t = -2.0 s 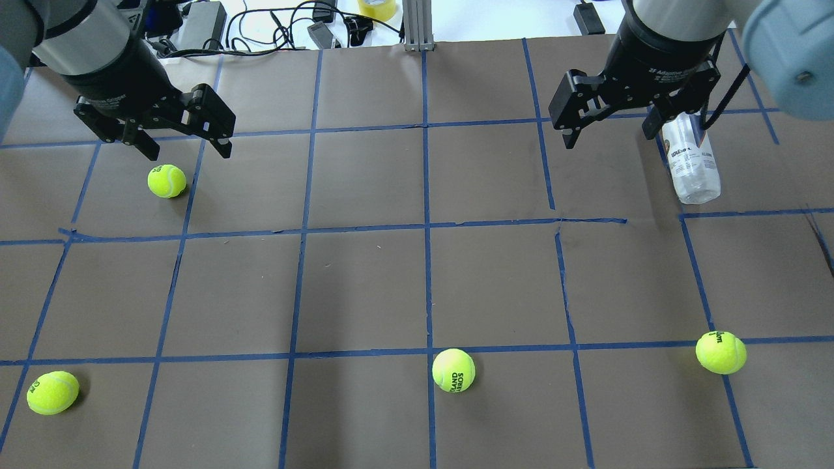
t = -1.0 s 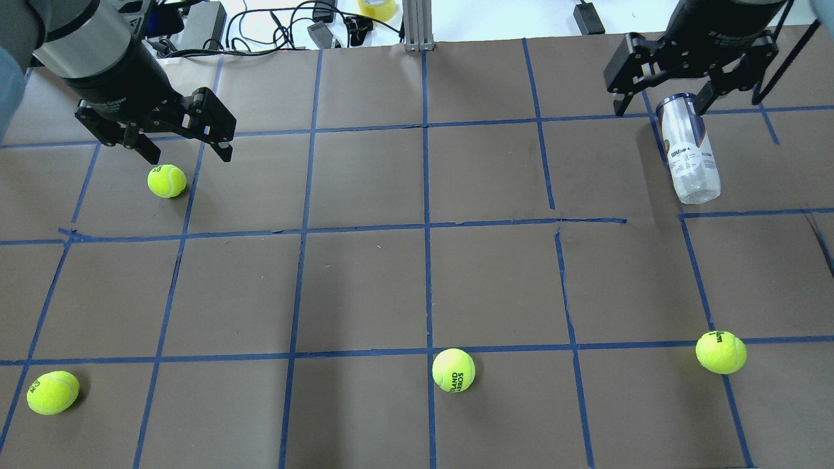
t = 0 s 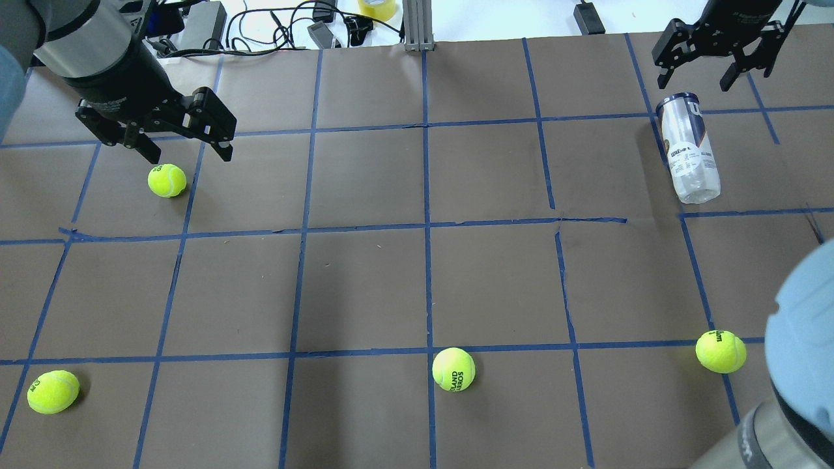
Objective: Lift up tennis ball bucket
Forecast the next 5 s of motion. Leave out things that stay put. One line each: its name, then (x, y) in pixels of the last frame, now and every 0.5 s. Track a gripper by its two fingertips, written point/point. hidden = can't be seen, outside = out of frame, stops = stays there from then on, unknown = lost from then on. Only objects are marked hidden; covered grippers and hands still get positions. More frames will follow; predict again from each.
white and navy tennis ball can: (688, 149) (687, 149) (687, 149) (687, 149) (686, 149) (686, 149) (653, 138) (593, 120) (527, 134) (471, 157) (425, 179)
robot's left gripper: (160, 159)/(227, 156) (161, 159)/(227, 156) (161, 158)/(227, 156) (161, 158)/(227, 156) (161, 159)/(227, 156) (162, 159)/(227, 156) (162, 160)/(228, 157) (162, 160)/(228, 158) (159, 159)/(225, 157) (140, 156)/(207, 152) (104, 157)/(172, 148)
robot's right gripper: (671, 94)/(725, 95) (670, 118)/(717, 119) (667, 134)/(713, 135) (660, 152)/(704, 153) (659, 156)/(702, 157) (663, 157)/(694, 158) (659, 147)/(684, 145) (580, 136)/(602, 127) (499, 147)/(516, 132) (440, 175)/(449, 153) (424, 202)/(426, 176)

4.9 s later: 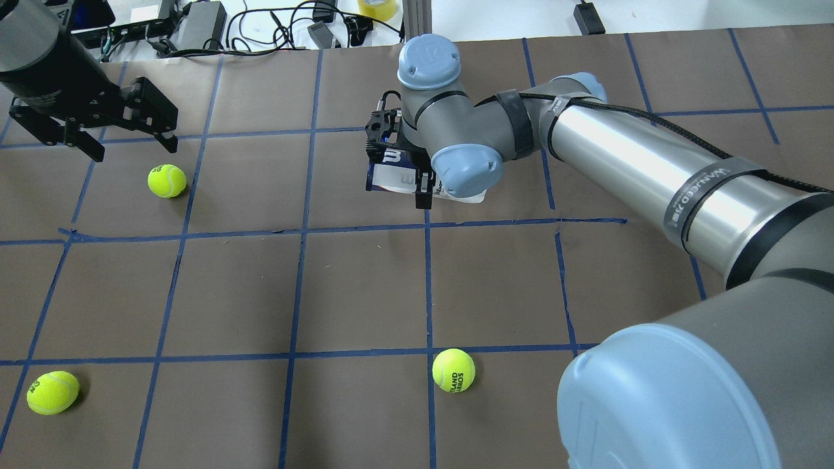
white and navy tennis ball can: (426, 176) (419, 190) (411, 204) (402, 214) (399, 216) (398, 220) (399, 235) (400, 255) stops
robot's left gripper: (106, 155)/(174, 147) (104, 158)/(171, 149) (103, 159)/(170, 150) (102, 159)/(170, 150) (102, 159)/(170, 150) (108, 159)/(174, 149) (165, 165)/(221, 151) (240, 181)/(284, 159) (297, 200)/(332, 175) (318, 225)/(349, 204) (331, 234)/(359, 213)
robot's right gripper: (426, 197)/(429, 172) (413, 219)/(413, 192) (413, 227)/(412, 198) (403, 236)/(402, 198) (401, 235)/(401, 194) (408, 204)/(412, 159) (471, 156)/(488, 108) (525, 135)/(552, 90) (552, 129)/(592, 88) (559, 132)/(615, 103) (567, 138)/(635, 127)

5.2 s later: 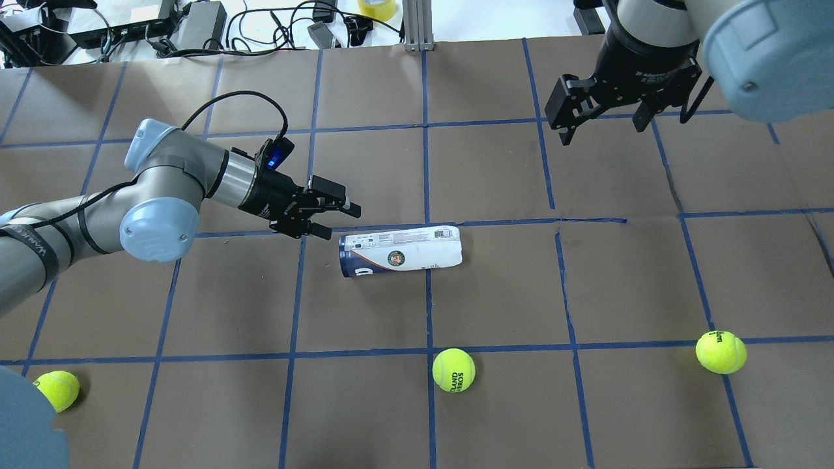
white and navy tennis ball can: (400, 250) (400, 248) (400, 250) (402, 246) (374, 198) (350, 148) (319, 130) (310, 127) (322, 132) (335, 137) (331, 148)
robot's left gripper: (334, 238)/(361, 217) (341, 254)/(368, 233) (351, 263)/(376, 244) (364, 252)/(373, 246) (356, 179)/(357, 178) (336, 118)/(336, 118) (310, 99)/(310, 99) (317, 106)/(317, 106) (339, 110)/(339, 110) (341, 117)/(348, 116) (315, 109)/(364, 106)

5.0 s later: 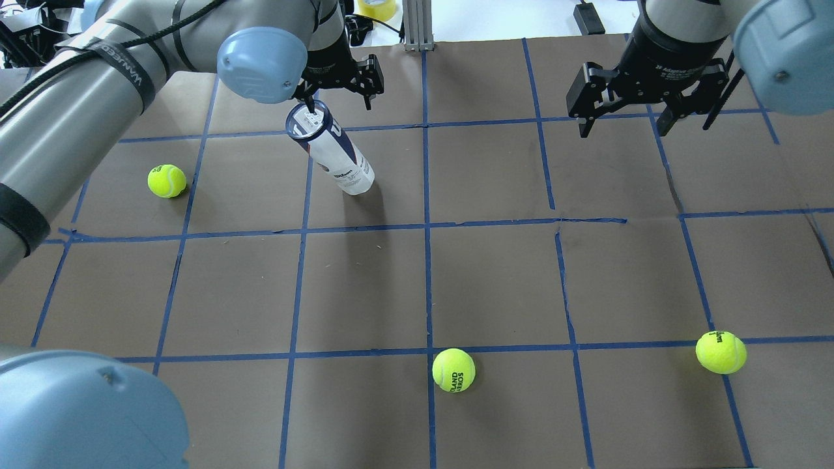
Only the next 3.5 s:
white and navy tennis ball can: (331, 149) (342, 152) (349, 142) stops
robot's left gripper: (314, 108)/(364, 105) (305, 94)/(359, 90) (308, 93)/(362, 89) (297, 85)/(352, 79) (214, 83)/(274, 80) (167, 111)/(230, 109) (158, 135)/(222, 133) (156, 143)/(221, 141)

